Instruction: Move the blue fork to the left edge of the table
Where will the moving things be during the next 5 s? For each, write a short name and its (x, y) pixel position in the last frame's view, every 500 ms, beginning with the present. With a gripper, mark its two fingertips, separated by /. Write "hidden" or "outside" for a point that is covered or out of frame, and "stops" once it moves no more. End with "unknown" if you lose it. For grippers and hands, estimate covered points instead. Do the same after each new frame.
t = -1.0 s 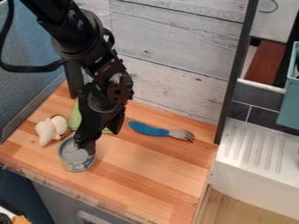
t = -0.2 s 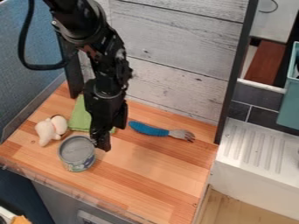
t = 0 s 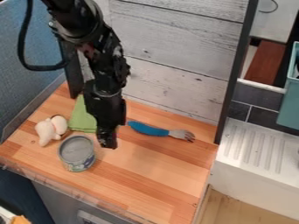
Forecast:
blue-handled fork: (161, 132) (161, 132) (161, 132) (159, 134) (157, 135) (155, 134) (151, 121) (151, 127) (160, 147) (165, 167) (170, 176)
black robot gripper: (112, 148)/(113, 130) (127, 143)/(126, 126) (138, 138)/(137, 123) (140, 140)/(141, 127) (143, 141)/(145, 130) (143, 138)/(147, 130) (136, 122)/(144, 114) (135, 121)/(148, 114) (148, 136)/(164, 133) (158, 154)/(175, 155) (164, 164)/(180, 166)

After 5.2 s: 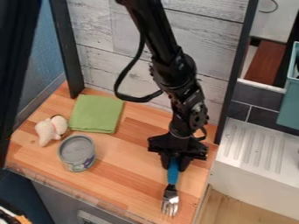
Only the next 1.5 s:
blue-handled fork: (172, 180) (181, 178) stops
black robot gripper: (166, 168)/(182, 171) (173, 168)/(191, 170) (166, 168)/(194, 172) (164, 154)/(197, 156)

